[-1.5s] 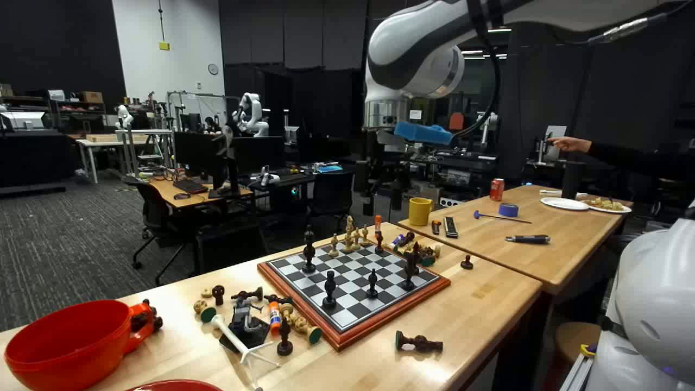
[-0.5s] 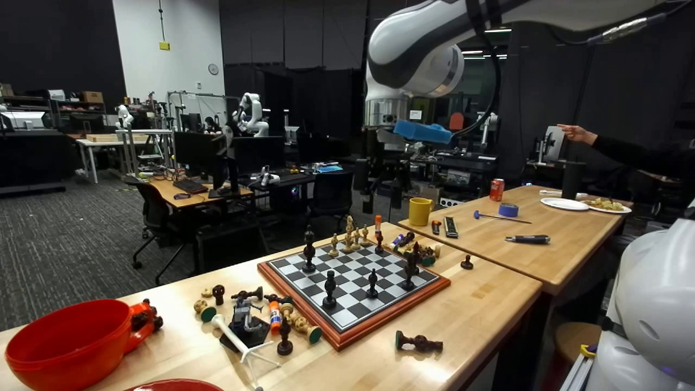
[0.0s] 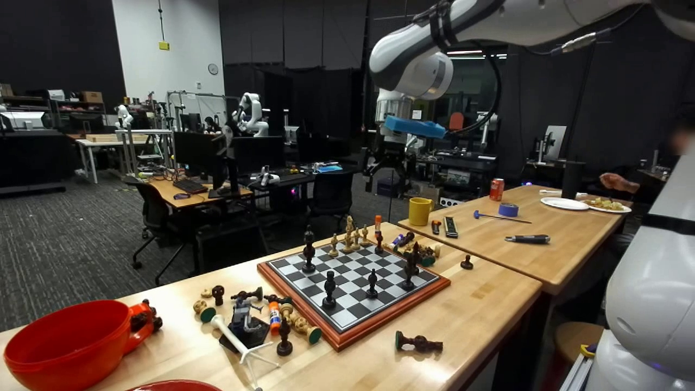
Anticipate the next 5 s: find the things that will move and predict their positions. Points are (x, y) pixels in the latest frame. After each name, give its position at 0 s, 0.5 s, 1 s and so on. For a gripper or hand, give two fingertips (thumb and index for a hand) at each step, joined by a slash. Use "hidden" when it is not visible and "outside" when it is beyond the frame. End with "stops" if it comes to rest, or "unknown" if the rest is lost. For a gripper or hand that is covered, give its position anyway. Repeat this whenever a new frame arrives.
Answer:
gripper: (399, 196)/(369, 195) (409, 206)/(379, 202) (413, 211)/(385, 207) (415, 215)/(386, 211) (425, 220)/(398, 218) (424, 230)/(400, 226) (426, 233)/(405, 227) (425, 238)/(405, 232) (424, 244)/(404, 237) stops

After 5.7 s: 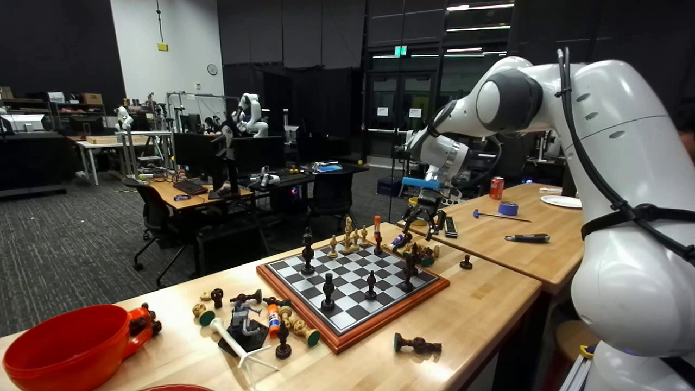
dark pawn with green felt base: (426, 258) (426, 258) (426, 258) (429, 258) (435, 257) (445, 256) (453, 254) (459, 252) stops
gripper: (426, 241)/(405, 234) (429, 252)/(406, 245) (421, 252)/(402, 245) (412, 249)/(407, 247) (409, 248)/(405, 247) (413, 248)/(396, 242) (415, 247)/(392, 238) (422, 248)/(399, 239) (425, 250)/(402, 241) (420, 245)/(397, 236) (425, 239)/(402, 230)

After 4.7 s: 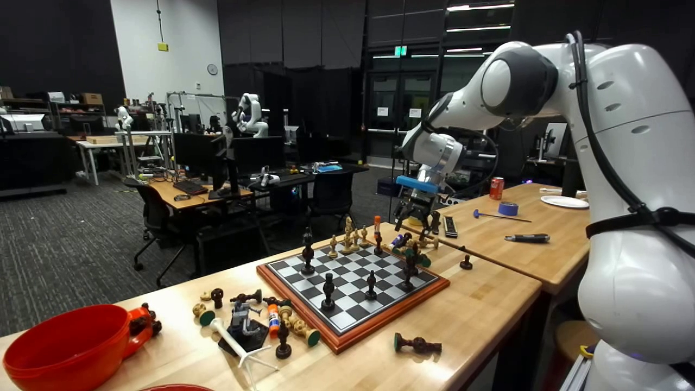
large light wooden chess piece: (426, 244) (426, 244) (426, 244) (426, 244) (426, 244) (426, 244) (424, 241) (418, 223) (410, 211) (399, 229) (393, 244)
gripper: (420, 242)/(397, 232) (431, 235)/(409, 226) (438, 229)/(418, 220) (438, 234)/(419, 226) (438, 241)/(419, 233) (433, 247)/(417, 240) (427, 247)/(420, 244) (424, 227)/(417, 223) (414, 214)/(405, 210) (403, 233)/(391, 231) (399, 248)/(387, 247)

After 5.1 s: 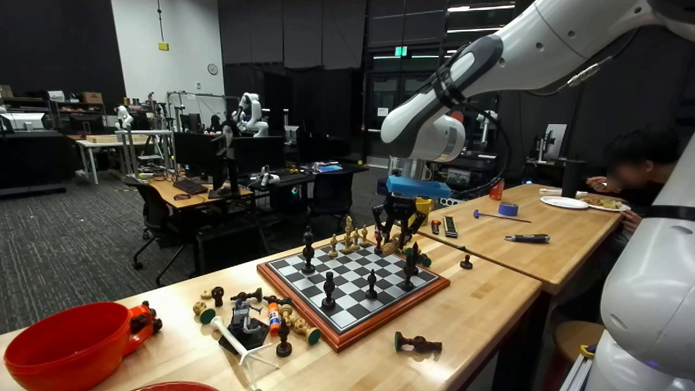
large light wooden chess piece: (392, 248) (386, 256) (382, 269) stops
human hand: (594, 180)/(591, 185) (596, 181)/(593, 185) (606, 176)/(603, 180) (607, 178)/(604, 183) (607, 179)/(604, 184) (608, 178)/(605, 184) outside outside outside outside outside
gripper: (398, 250)/(386, 249) (392, 260)/(380, 259) (389, 264)/(373, 264) (395, 253)/(366, 251) (409, 221)/(379, 215) (425, 212)/(398, 204) (413, 226)/(389, 218) (417, 222)/(396, 215) (425, 229)/(405, 224) (426, 233)/(406, 229) (424, 236)/(404, 232)

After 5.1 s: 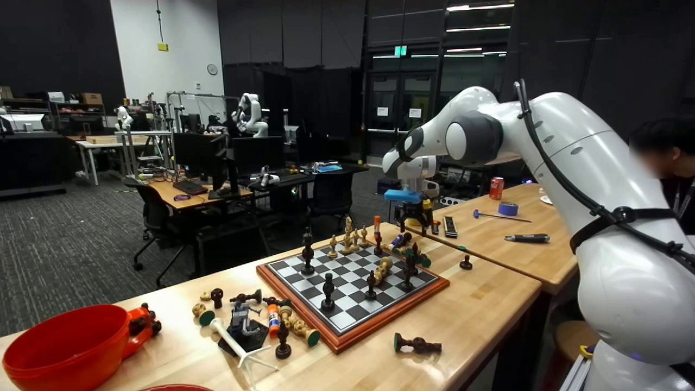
dark pawn with green felt base: (422, 261) (422, 261) (422, 261) (422, 261) (422, 261) (422, 261) (423, 261) (430, 261) (441, 259) (452, 257) (460, 253)
gripper: (424, 236)/(404, 233) (413, 239)/(404, 237) (406, 239)/(405, 239) (411, 239)/(402, 238) (416, 238)/(397, 235) (418, 239)/(397, 236) (418, 241)/(397, 237) (411, 242)/(401, 240) (410, 240)/(402, 239) (409, 238)/(402, 236) (407, 231)/(400, 229)

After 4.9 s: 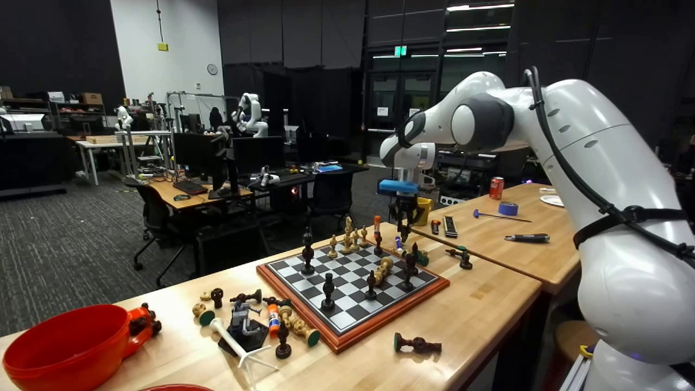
large dark chess piece: (404, 234) (404, 223) (405, 219) (408, 227) (398, 232) (388, 238) (377, 247) (366, 257) (357, 262) (355, 272) (354, 276)
red soda can: (496, 189) (496, 189) (496, 189) (499, 188) (504, 188) (509, 189) stops
gripper: (408, 234)/(401, 232) (407, 223)/(399, 221) (407, 220)/(399, 218) (410, 226)/(400, 224) (401, 234)/(391, 232) (387, 238)/(376, 236) (372, 248)/(361, 246) (363, 259)/(352, 258) (356, 263)/(344, 262) (361, 259)/(337, 258) (384, 222)/(356, 217)

